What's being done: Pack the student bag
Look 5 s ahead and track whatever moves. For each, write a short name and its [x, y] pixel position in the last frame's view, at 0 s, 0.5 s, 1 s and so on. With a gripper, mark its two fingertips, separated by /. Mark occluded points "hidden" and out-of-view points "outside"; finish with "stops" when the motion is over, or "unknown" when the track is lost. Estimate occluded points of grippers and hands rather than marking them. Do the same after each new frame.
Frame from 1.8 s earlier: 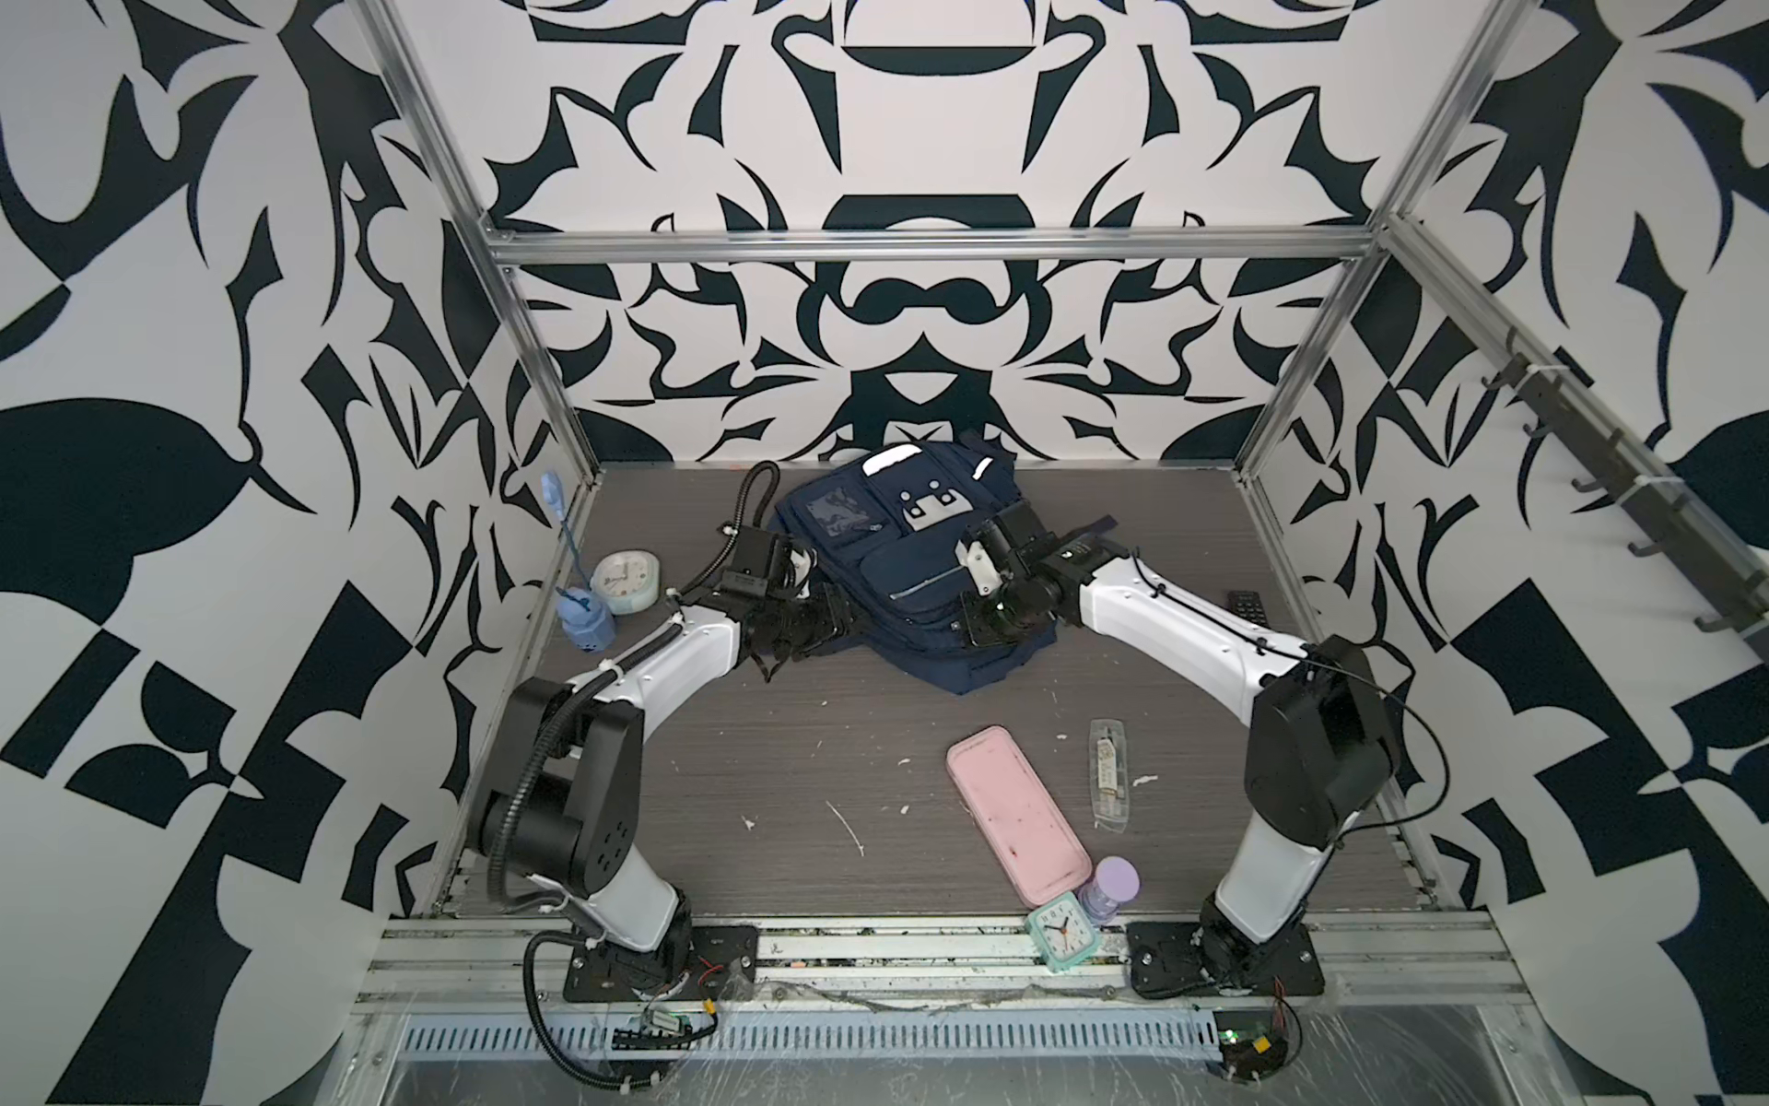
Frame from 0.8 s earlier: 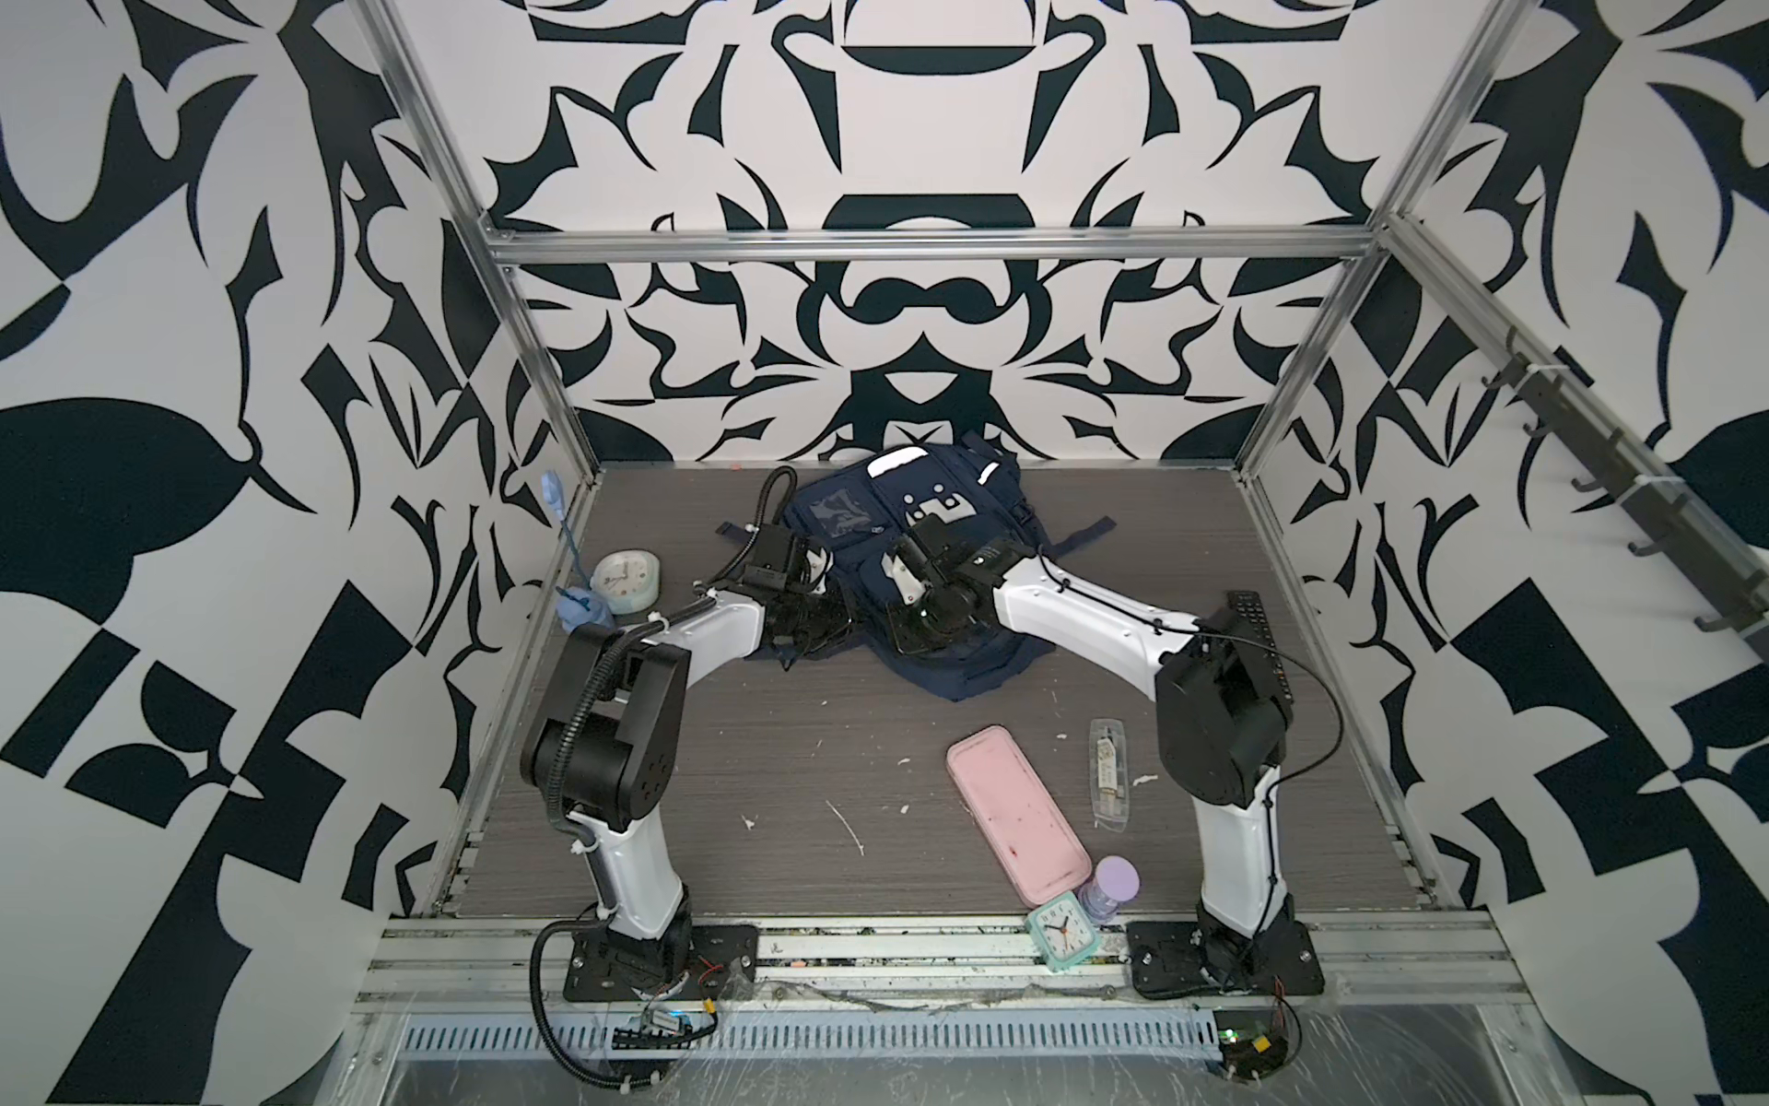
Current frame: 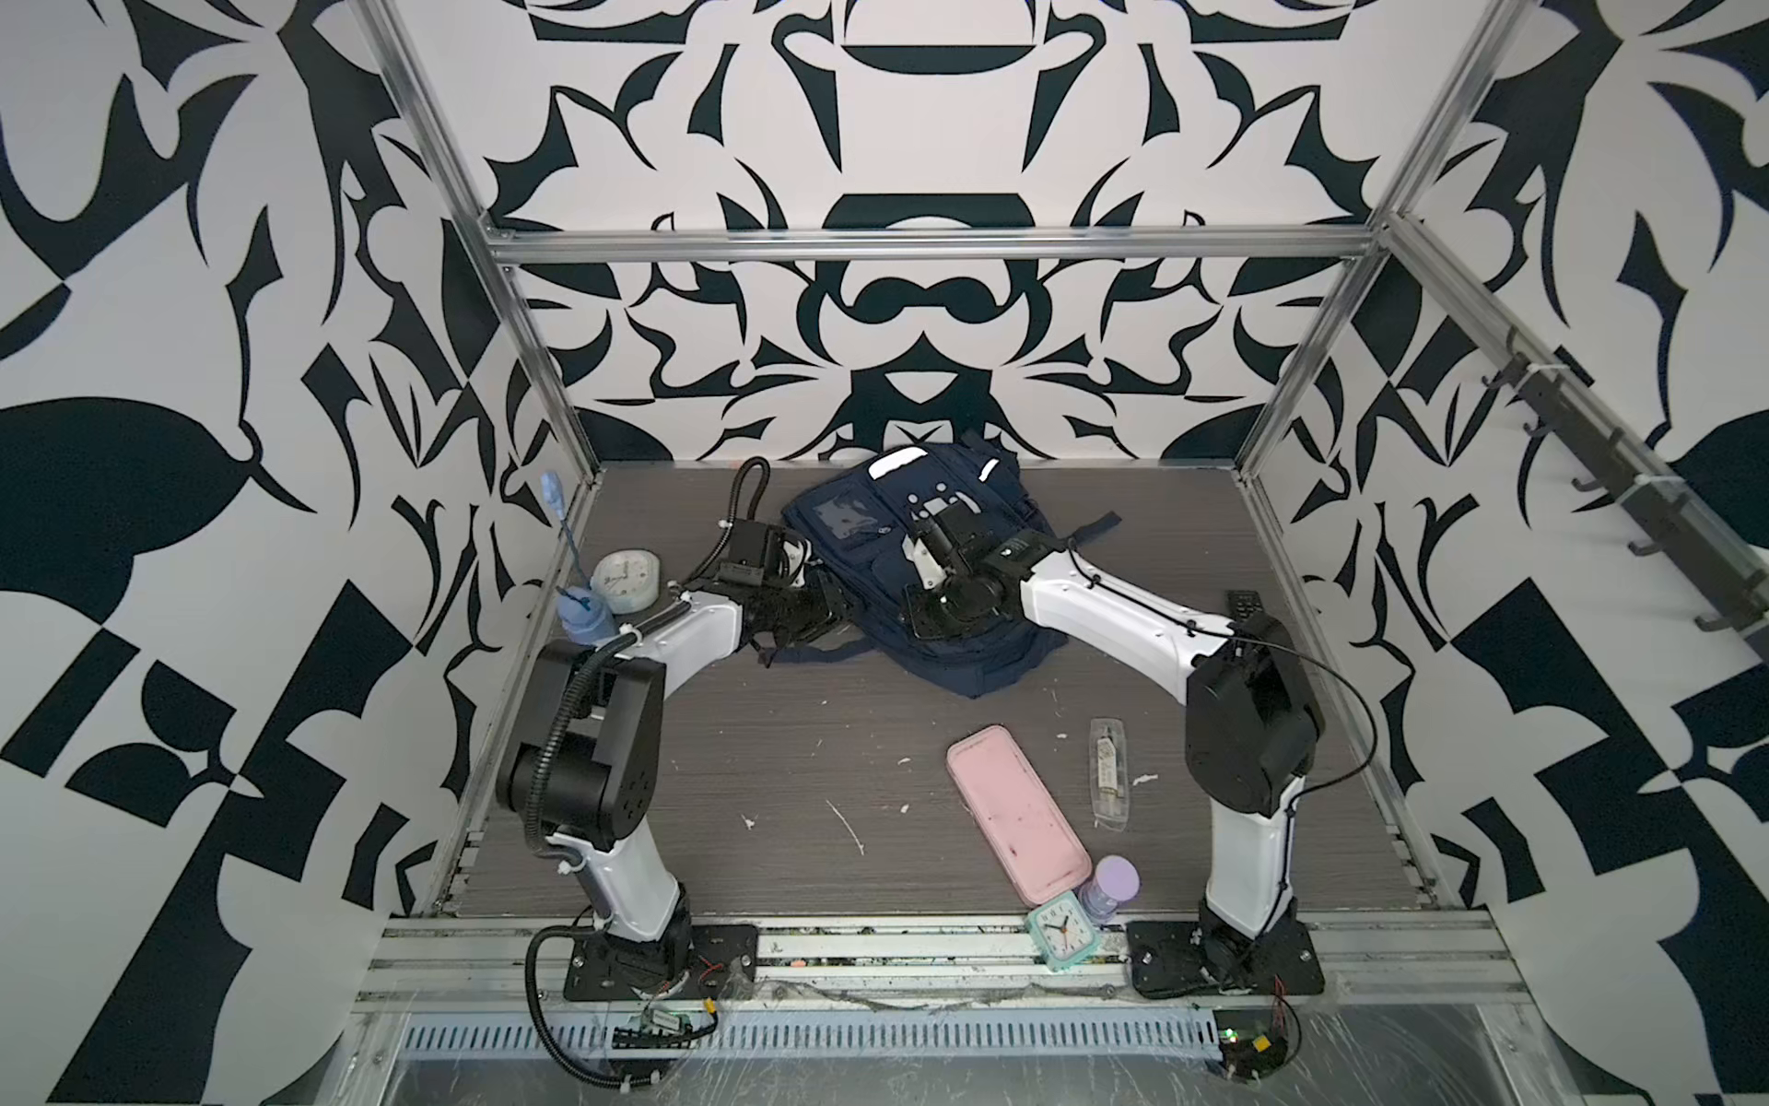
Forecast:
left gripper: [849, 614]/[843, 606] [842, 617]/[838, 607] [836, 622]/[834, 611] [830, 634]/[827, 623] [821, 652]/[816, 641] [823, 662]/[820, 651] [841, 682]/[837, 666] [914, 748]/[907, 722] [987, 813]/[976, 777] stops
right gripper: [907, 619]/[915, 630] [907, 615]/[915, 626] [901, 606]/[909, 617] [872, 588]/[880, 599] [853, 597]/[861, 608] [846, 607]/[856, 618] [893, 618]/[906, 639] [951, 679]/[960, 709] [1009, 741]/[1014, 780] [1009, 738]/[1012, 766] [1003, 738]/[1006, 758]

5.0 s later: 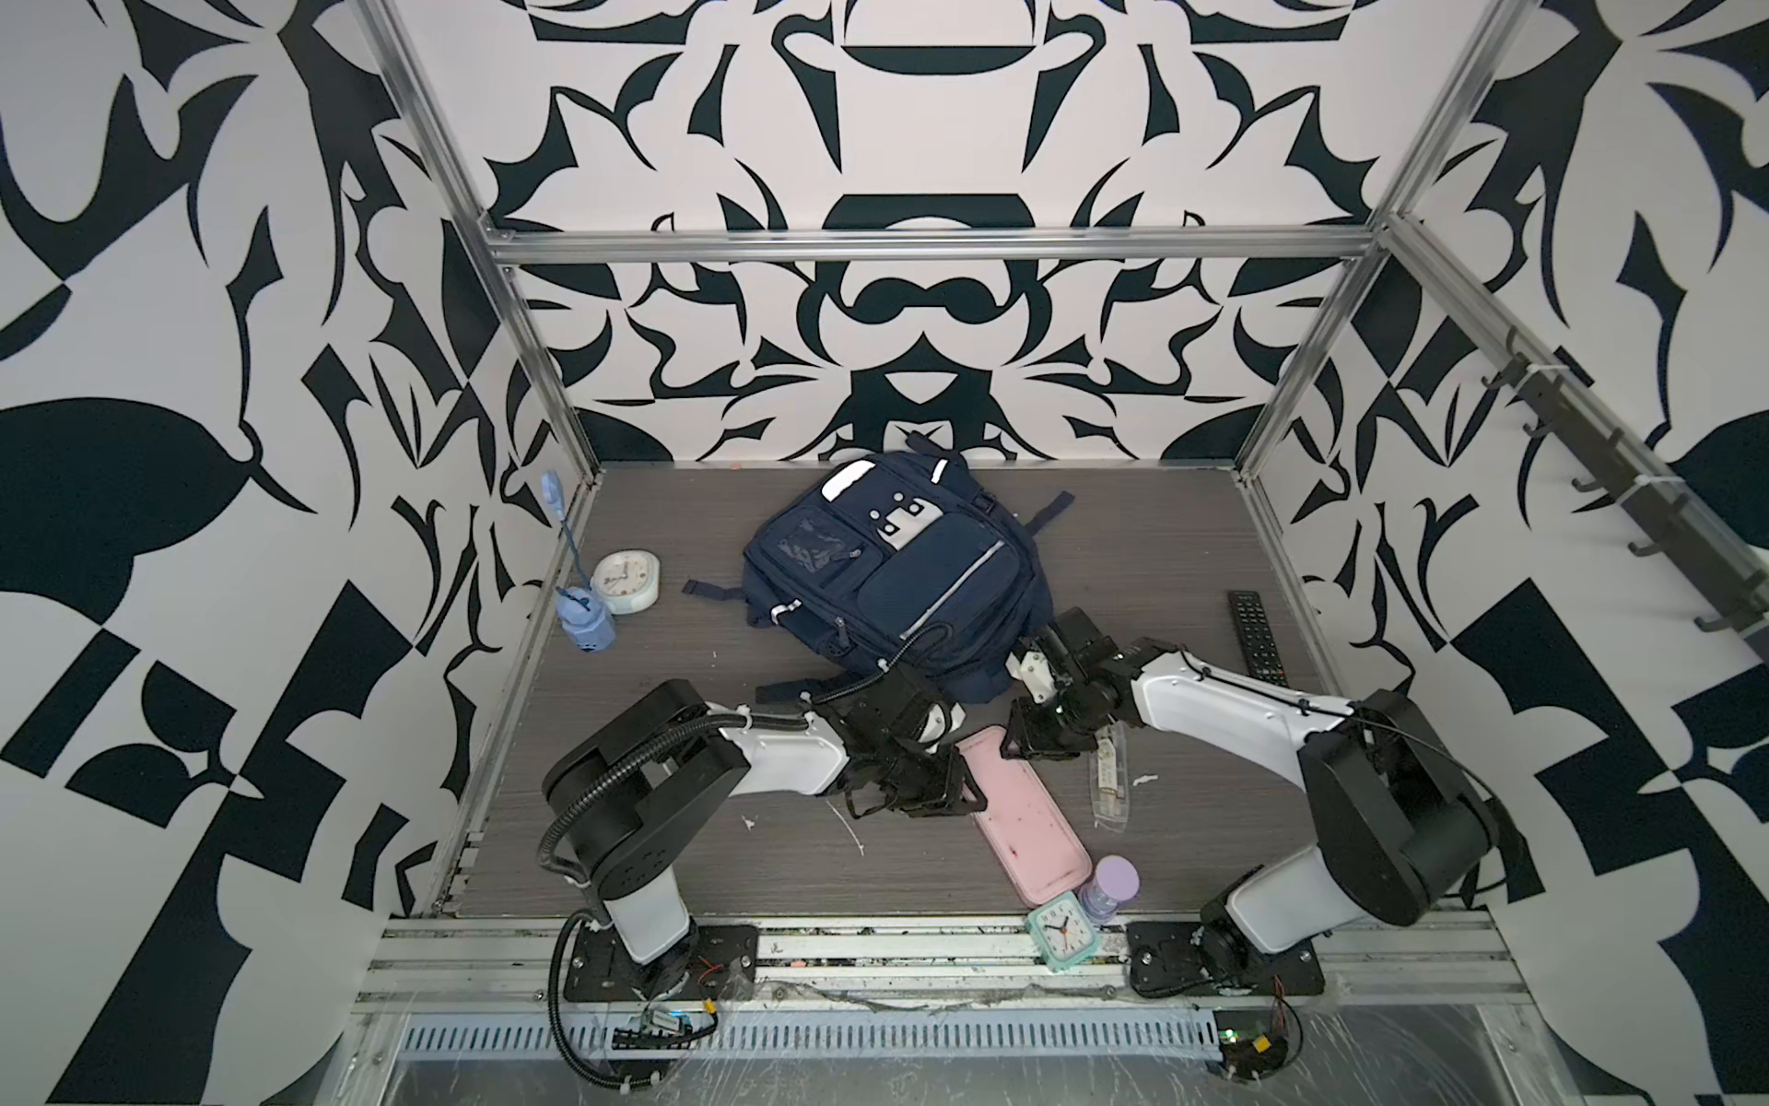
pink pencil case: [1017, 813] [998, 793] [943, 791] [943, 791] [943, 791] [943, 791] [943, 791] [939, 791] [934, 791] [935, 781] [975, 707]
left gripper: [987, 807]/[973, 780] [958, 781]/[941, 754] [899, 755]/[883, 730] [906, 772]/[892, 744] [915, 787]/[899, 761] [920, 797]/[904, 772] [920, 799]/[904, 774] [920, 801]/[903, 775] [918, 803]/[902, 776] [909, 789]/[898, 761] [897, 727]/[896, 698]
right gripper: [1003, 738]/[1006, 758] [976, 718]/[979, 736] [939, 729]/[940, 753] [966, 739]/[962, 770] [960, 746]/[952, 776] [956, 749]/[945, 780] [956, 749]/[945, 780] [952, 749]/[940, 779] [946, 749]/[933, 778] [946, 742]/[932, 769] [986, 678]/[974, 700]

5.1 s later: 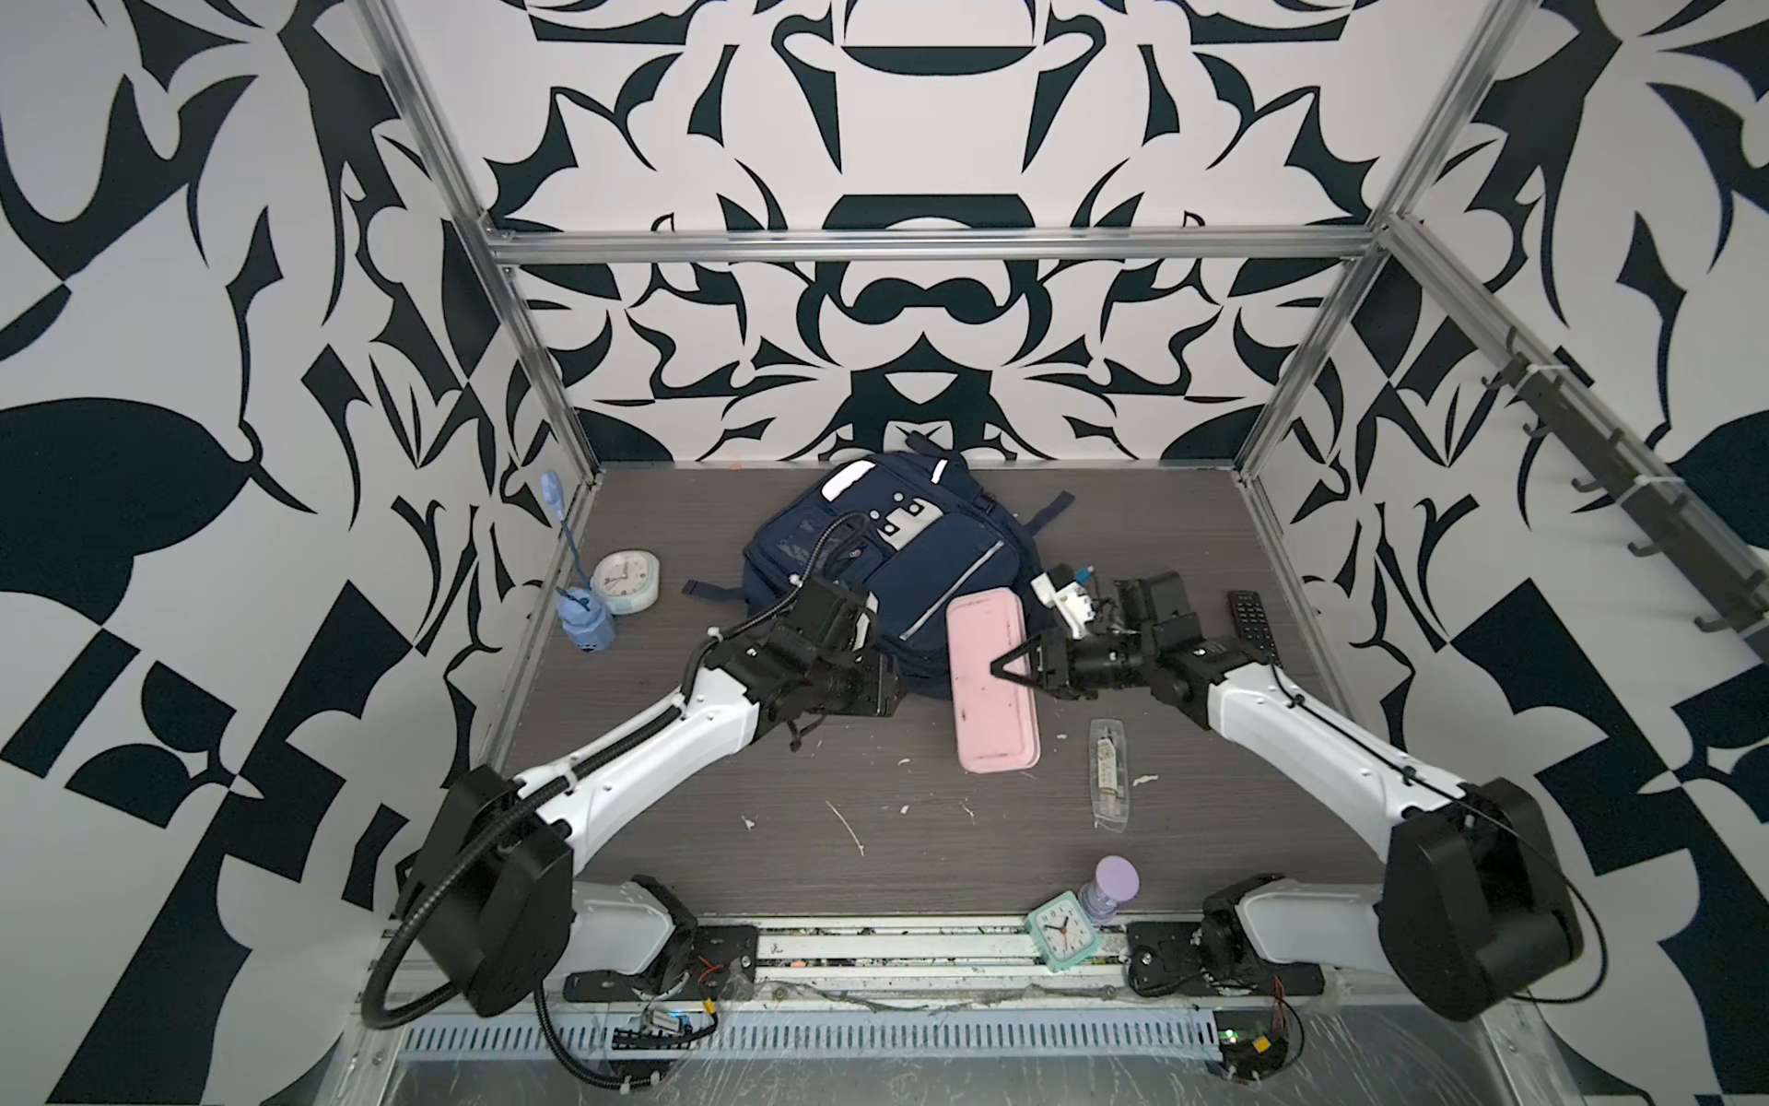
navy blue backpack: [901, 572] [901, 572] [901, 572] [901, 572] [914, 582] [934, 597] [934, 597] [932, 592] [934, 592] [937, 572] [937, 567]
pink pencil case: [992, 677] [1044, 636] [1064, 621] [1064, 624] [1035, 611] [987, 589] hidden [920, 589] hidden hidden hidden
left gripper: [898, 708]/[898, 677] [950, 670]/[960, 646] [968, 640]/[982, 622] [966, 615]/[977, 602] [953, 593]/[965, 582] [934, 572]/[948, 561] [934, 583]/[948, 572] [923, 572]/[937, 561] [929, 572]/[943, 561] [965, 567]/[978, 556] [931, 593]/[950, 577]
right gripper: [1003, 653]/[992, 672] [1057, 615]/[1049, 630] [1079, 601]/[1072, 615] [1080, 602]/[1072, 616] [1050, 589]/[1041, 603] [998, 567]/[990, 581] [976, 583]/[973, 600] [959, 581]/[959, 606] [992, 586]/[992, 608] [1017, 617]/[1023, 641] [993, 648]/[1001, 675]

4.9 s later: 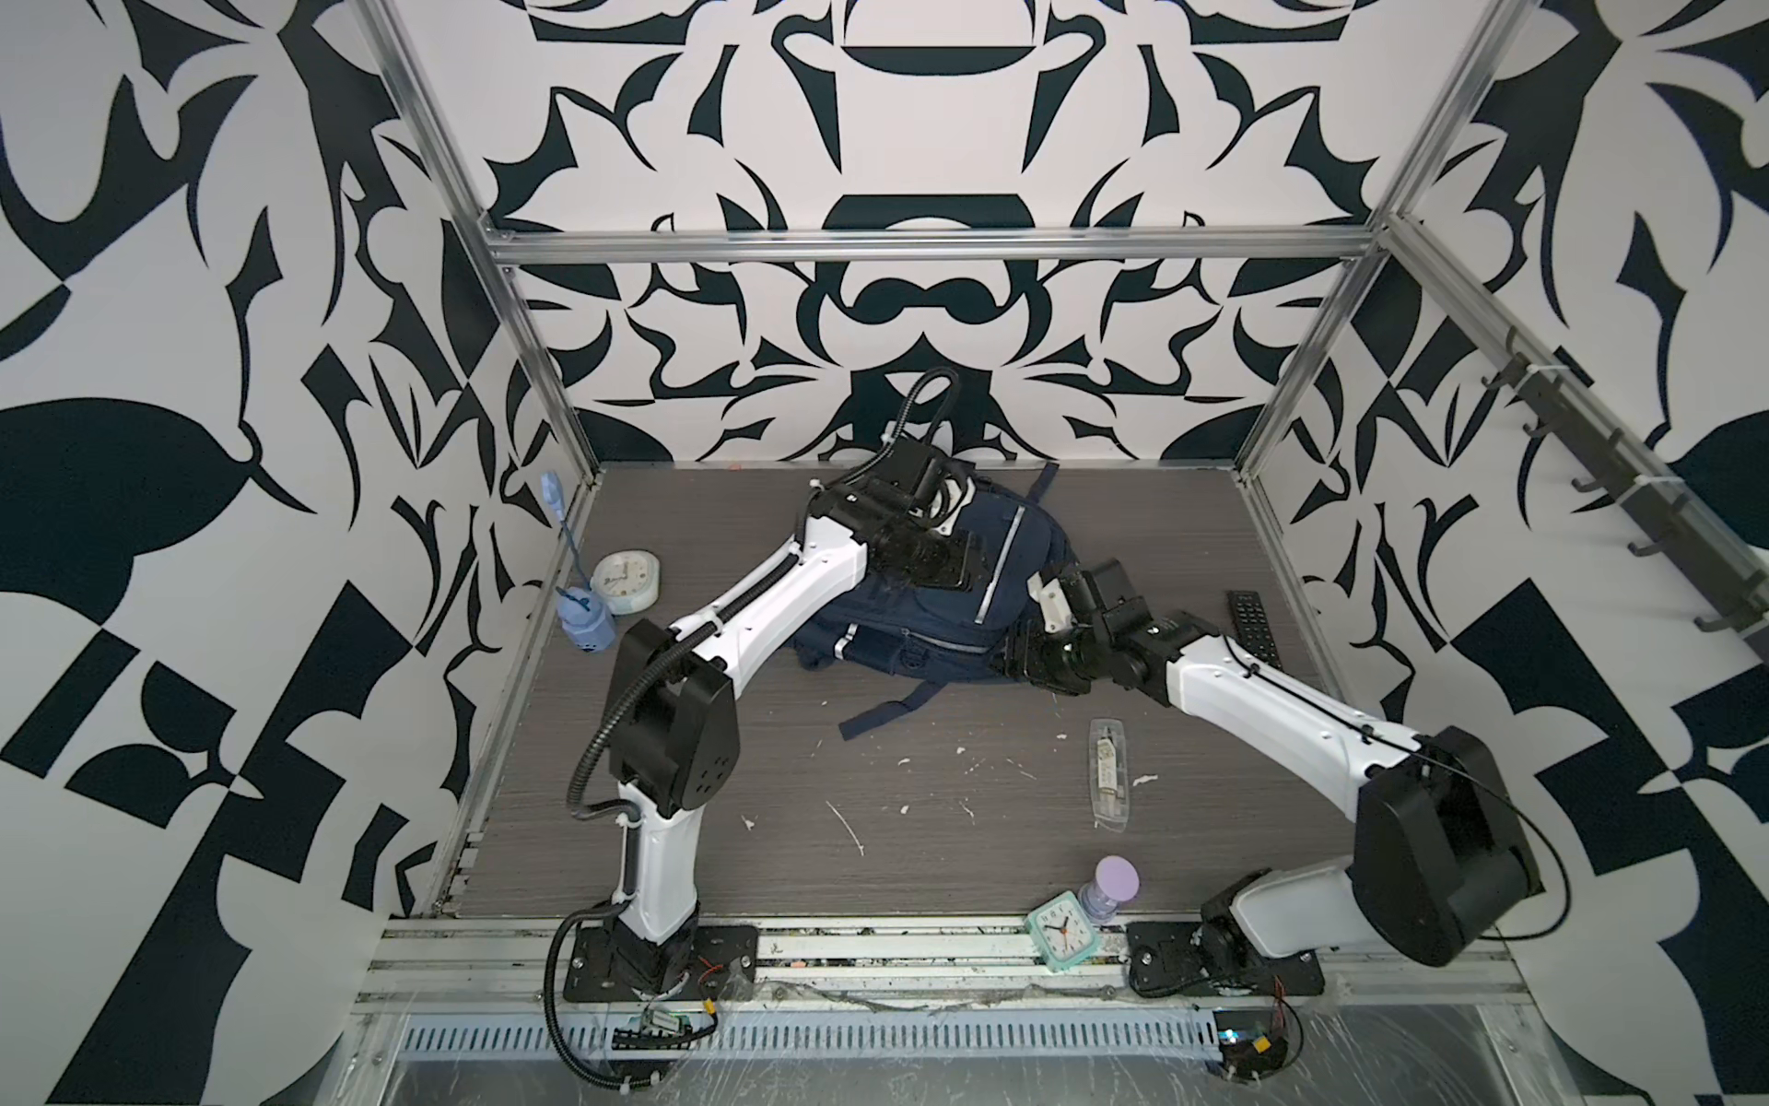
left gripper: [956, 586]/[978, 572] [832, 622]/[835, 594] [823, 645]/[823, 620] [828, 661]/[823, 643] [829, 661]/[824, 649] [822, 662]/[817, 651] [813, 663]/[808, 652] [804, 664]/[799, 653] [803, 654]/[796, 636] [802, 644]/[793, 619] [874, 677]/[871, 650]
right gripper: [1006, 647]/[1014, 675] [940, 650]/[948, 675] [914, 638]/[923, 663] [903, 640]/[911, 661] [903, 650]/[912, 665] [915, 660]/[922, 674] [929, 670]/[935, 684] [943, 680]/[948, 694] [987, 679]/[992, 693] [1031, 677]/[1036, 691] [1020, 686]/[1025, 700]

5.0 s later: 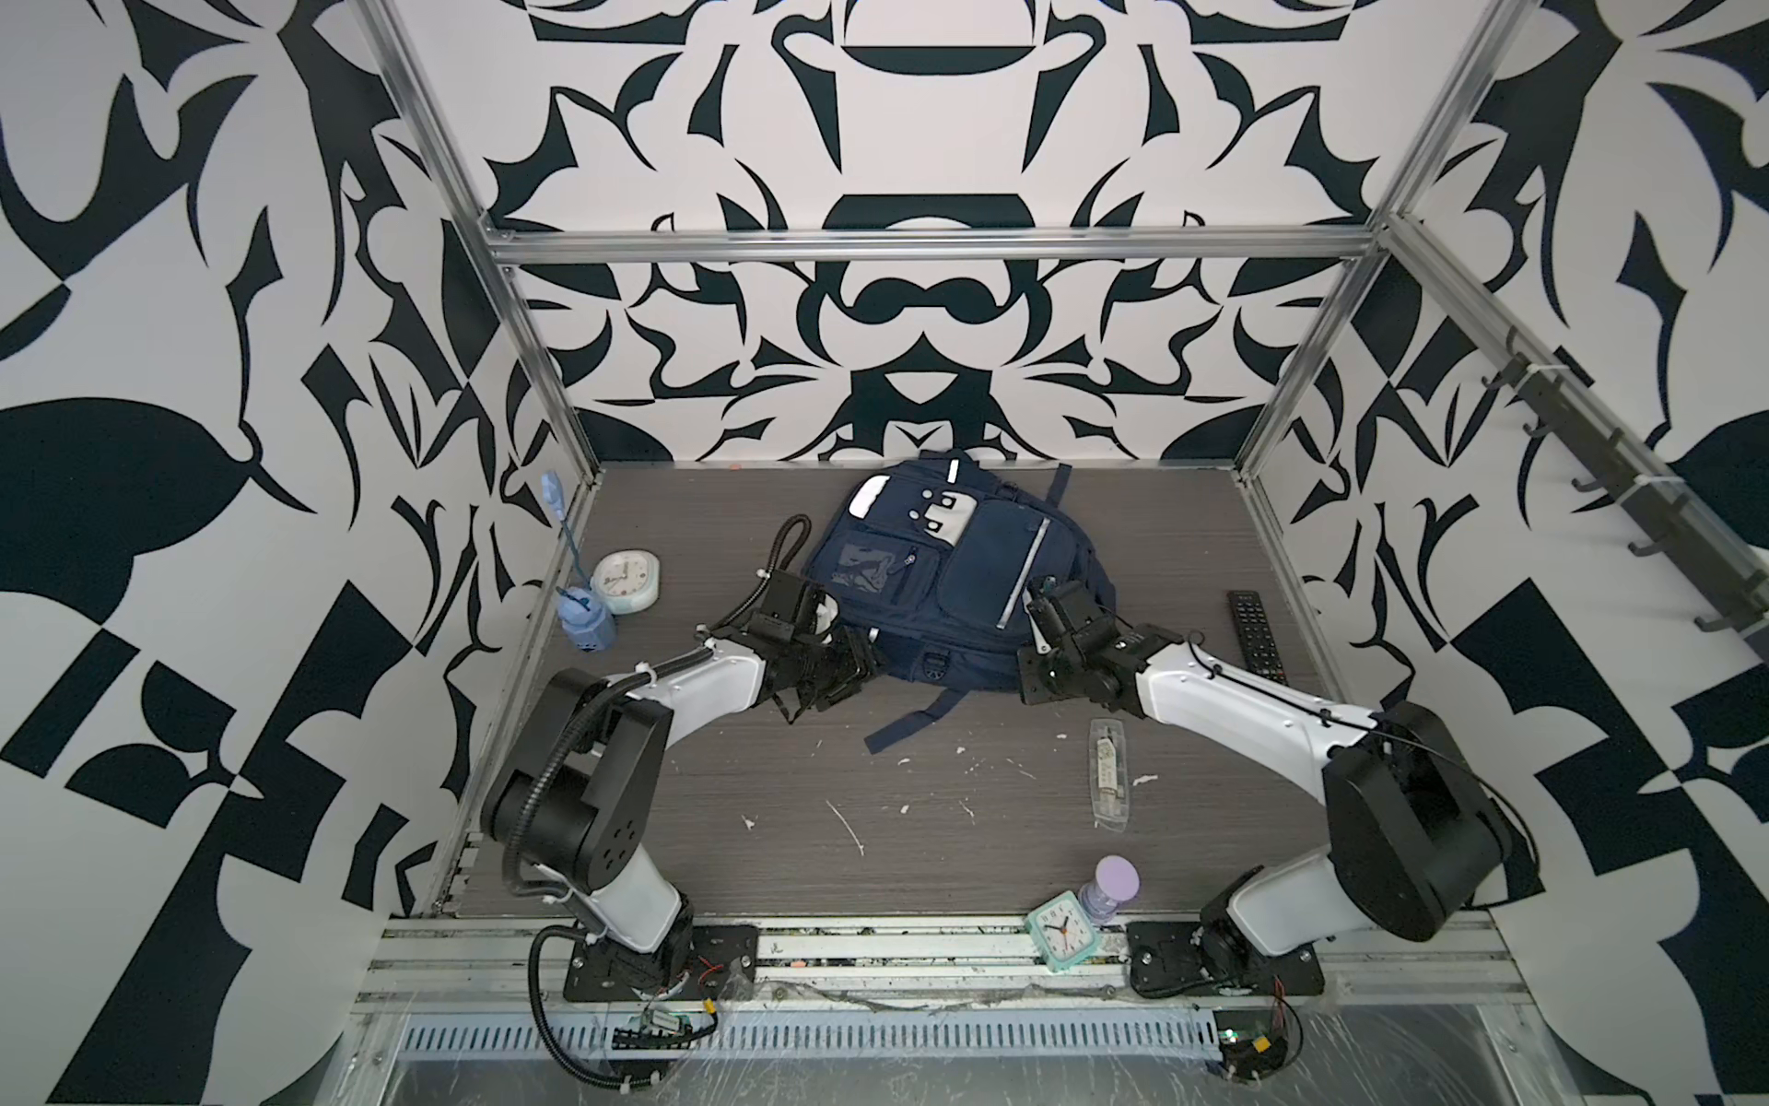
navy blue backpack: [956, 575] [951, 578] [930, 581] [916, 583] [912, 583] [898, 585] [893, 589] [893, 592] [893, 592] [899, 592] [912, 587]
left gripper: [874, 677]/[871, 650] [857, 658]/[851, 644] [819, 643]/[815, 629] [794, 624]/[791, 611] [791, 586]/[785, 572] [785, 624]/[781, 598] [796, 654]/[789, 627] [803, 660]/[796, 642] [803, 658]/[798, 646] [806, 656]/[801, 645] [801, 618]/[795, 602]
right gripper: [1020, 686]/[1025, 700] [992, 705]/[1001, 722] [1003, 691]/[1011, 706] [1004, 683]/[1012, 697] [962, 694]/[970, 708] [903, 688]/[913, 704] [866, 694]/[877, 711] [858, 701]/[870, 718] [911, 697]/[922, 714] [976, 686]/[985, 700] [938, 705]/[949, 719]

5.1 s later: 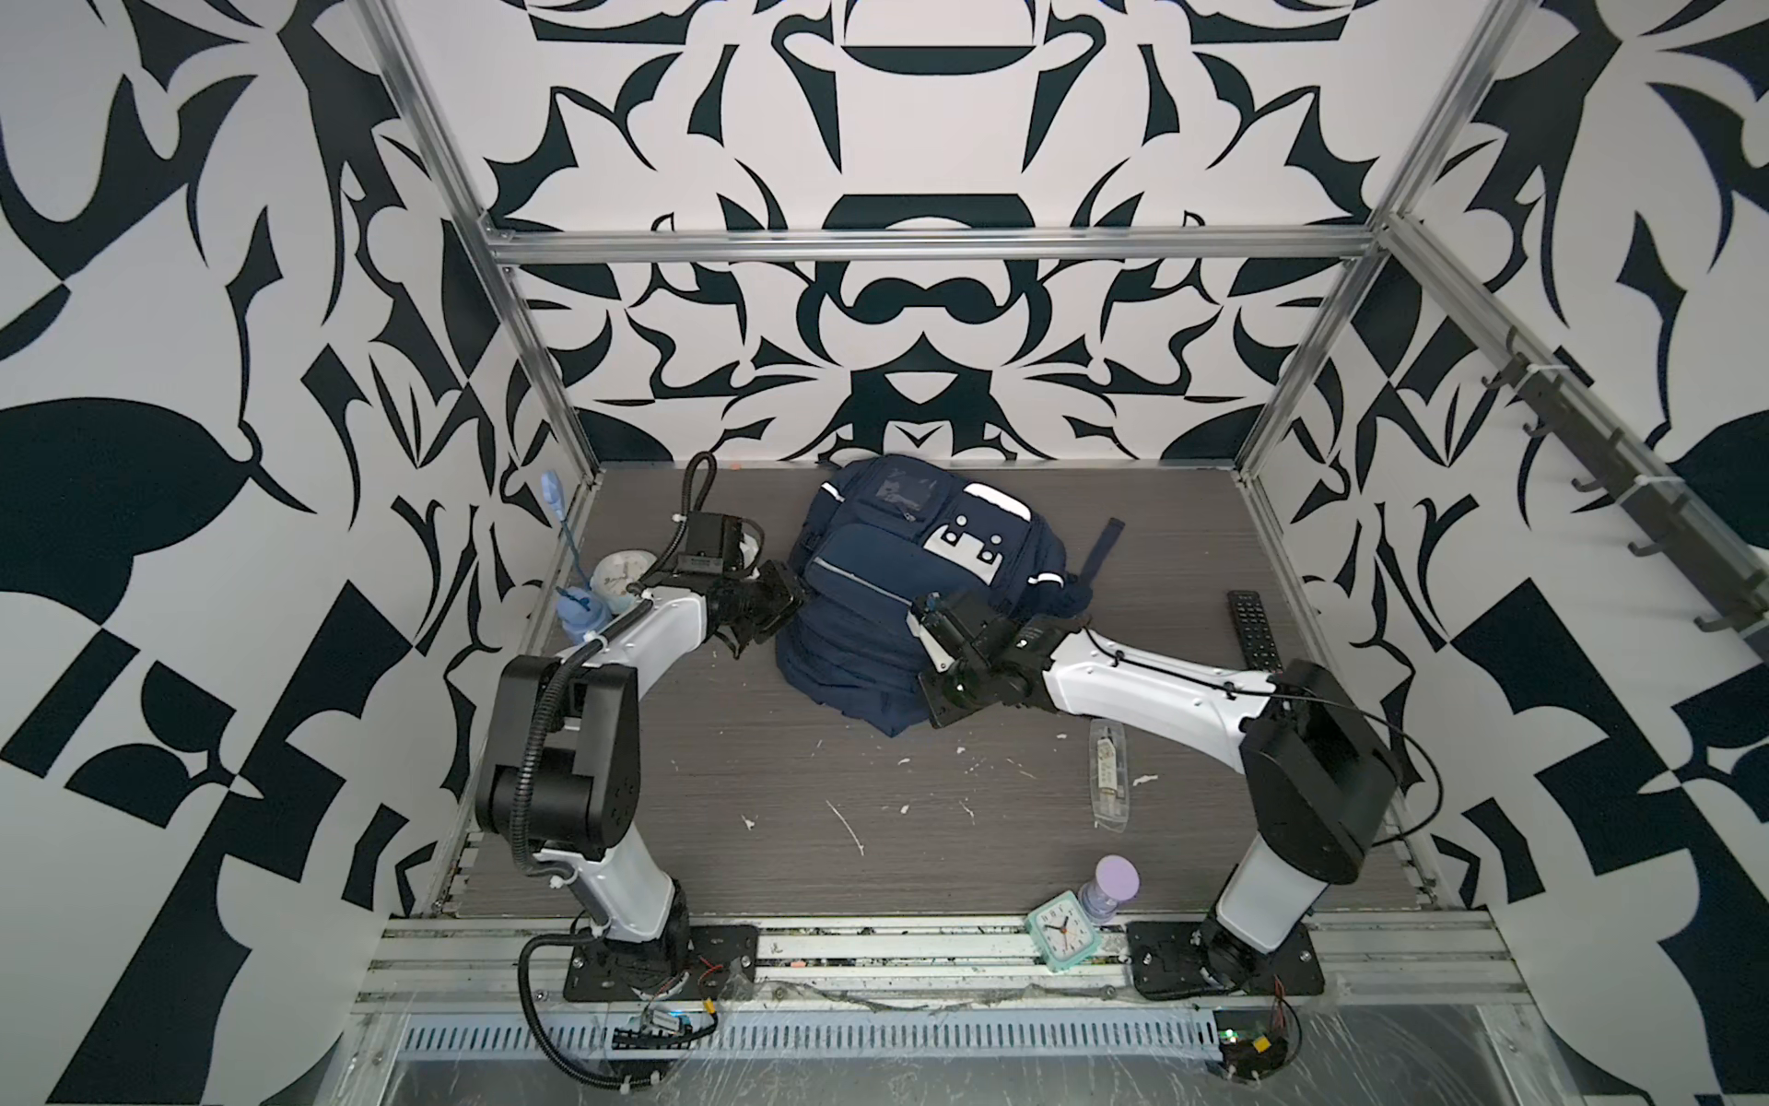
left gripper: [799, 608]/[793, 592] [791, 639]/[785, 608] [806, 645]/[799, 624] [809, 645]/[803, 632] stops
right gripper: [926, 711]/[937, 724] [876, 716]/[887, 730] [874, 716]/[885, 730] [943, 680]/[953, 693] [997, 650]/[1005, 664] [1009, 641]/[1017, 655] [963, 630]/[974, 655] [922, 641]/[934, 667] [917, 660]/[933, 688] [913, 679]/[932, 709] [921, 685]/[934, 707]

